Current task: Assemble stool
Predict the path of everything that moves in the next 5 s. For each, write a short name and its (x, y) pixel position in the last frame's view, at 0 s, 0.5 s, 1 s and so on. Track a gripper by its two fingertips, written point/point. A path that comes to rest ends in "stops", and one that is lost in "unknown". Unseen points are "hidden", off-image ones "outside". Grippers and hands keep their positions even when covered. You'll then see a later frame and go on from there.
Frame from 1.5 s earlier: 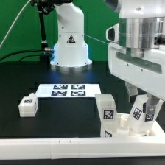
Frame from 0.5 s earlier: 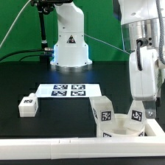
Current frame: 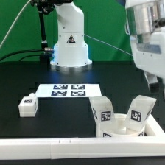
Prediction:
round white stool seat: (121, 128) (121, 128) (121, 128) (121, 128) (121, 128) (121, 128) (121, 128) (122, 128) (125, 129) stops
white tagged stool leg: (104, 113) (104, 113) (104, 113) (104, 113) (104, 113) (104, 113) (104, 113) (106, 113) (109, 114) stops
white tagged stool leg: (140, 113) (140, 113) (140, 113) (140, 113) (140, 113) (140, 113) (140, 113) (142, 114) (142, 115) (137, 115) (137, 115)
gripper: (155, 91)/outside (150, 87)/outside (136, 93)/outside (131, 96)/(164, 92) (130, 100)/(149, 94) (131, 109)/(148, 101) (131, 114)/(149, 106) (133, 111)/(148, 109) (133, 112)/(151, 112) (132, 111)/(147, 114) (134, 110)/(142, 115)

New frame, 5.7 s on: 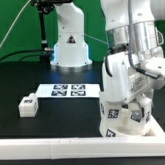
round white stool seat: (125, 125) (122, 128) (121, 128) (121, 128) (121, 128) (121, 128) (121, 128) (121, 128) (119, 129) (121, 129) (124, 128)
white tagged stool leg: (111, 111) (106, 113) (104, 114) (104, 114) (104, 114) (104, 114) (104, 114) (103, 114) (102, 113) (102, 112) (104, 111)
white tagged stool leg: (140, 114) (134, 113) (131, 112) (131, 112) (131, 112) (131, 112) (131, 112) (132, 113) (132, 114) (133, 115) (135, 116)
gripper: (147, 111)/(140, 116) (153, 101)/(150, 113) (144, 89)/(158, 96) (132, 89)/(162, 91) (130, 93)/(164, 90) (133, 101)/(155, 95) (131, 105)/(149, 98) (123, 117)/(142, 110) (126, 115)/(139, 112) (127, 116)/(144, 115) (126, 116)/(143, 118)

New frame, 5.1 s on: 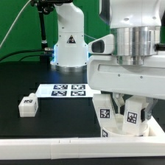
round white stool seat: (125, 128) (125, 128) (125, 128) (125, 128) (125, 128) (125, 128) (124, 128) (122, 125) (115, 124) (88, 122) (88, 125)
white tagged stool leg: (105, 111) (104, 111) (105, 111) (106, 111) (106, 112) (109, 113) (108, 112) (107, 108) (100, 107) (76, 97) (69, 107)
white tagged stool leg: (135, 116) (136, 116) (138, 117) (141, 117) (144, 118) (146, 117) (145, 117) (143, 115) (135, 114) (104, 109) (100, 112)
gripper: (126, 115)/(143, 118) (128, 114)/(142, 118) (132, 113)/(135, 120) (144, 114)/(140, 119) (144, 113)/(138, 119) (148, 114)/(140, 118) (147, 114)/(139, 118) (146, 112)/(135, 114) (144, 112)/(134, 114) (113, 109)/(99, 107) (105, 110)/(81, 103)

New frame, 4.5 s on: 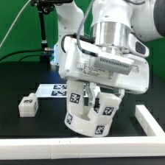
round white stool seat: (88, 122) (88, 125) stops
white tagged stool leg: (76, 97) (69, 107) (67, 107) stops
white tagged stool leg: (104, 109) (100, 112) (98, 113) stops
gripper: (113, 109)/(99, 107) (105, 110)/(81, 103) (111, 83)/(91, 69) (104, 80)/(97, 65) (94, 76)/(104, 61) (83, 76)/(97, 63) (81, 77)/(94, 64) (77, 70)/(93, 57) (68, 53)/(91, 39) (69, 52)/(102, 42) (34, 59)/(69, 60)

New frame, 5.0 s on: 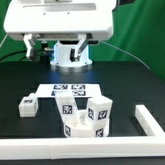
round white stool seat: (86, 125) (86, 125) (86, 125) (86, 125) (86, 125) (87, 125) (90, 124) (94, 123) (99, 126) (100, 128) (100, 128)
white tagged stool leg: (67, 107) (67, 107) (67, 107) (67, 107) (68, 107) (68, 107) (69, 109) (70, 110) (87, 115) (100, 120) (102, 120)
white tagged stool leg: (98, 113) (98, 113) (98, 113) (98, 113) (99, 113) (99, 113) (95, 113) (90, 114) (114, 112) (118, 108) (117, 107)
gripper: (34, 59)/(69, 60) (25, 64)/(61, 69) (13, 78)/(46, 80) (6, 79)/(37, 79) (6, 85)/(35, 84) (8, 85)/(34, 87) (11, 92)/(37, 93) (9, 92)/(35, 93) (12, 100)/(36, 102) (14, 101)/(38, 104) (20, 105)/(39, 108)

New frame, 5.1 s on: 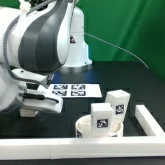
white tagged stool leg: (30, 106) (30, 106) (38, 89) (43, 84) (60, 77) (77, 85) (86, 92) (87, 87) (86, 89) (83, 93) (87, 97)
gripper: (22, 106)/(36, 107) (22, 106)/(35, 107) (30, 87)/(43, 89) (29, 87)/(43, 88) (55, 69)/(72, 71) (69, 79)/(85, 81) (81, 86)/(97, 87) (80, 77)/(96, 78) (83, 83)/(99, 84) (77, 85)/(93, 87) (81, 89)/(97, 91)

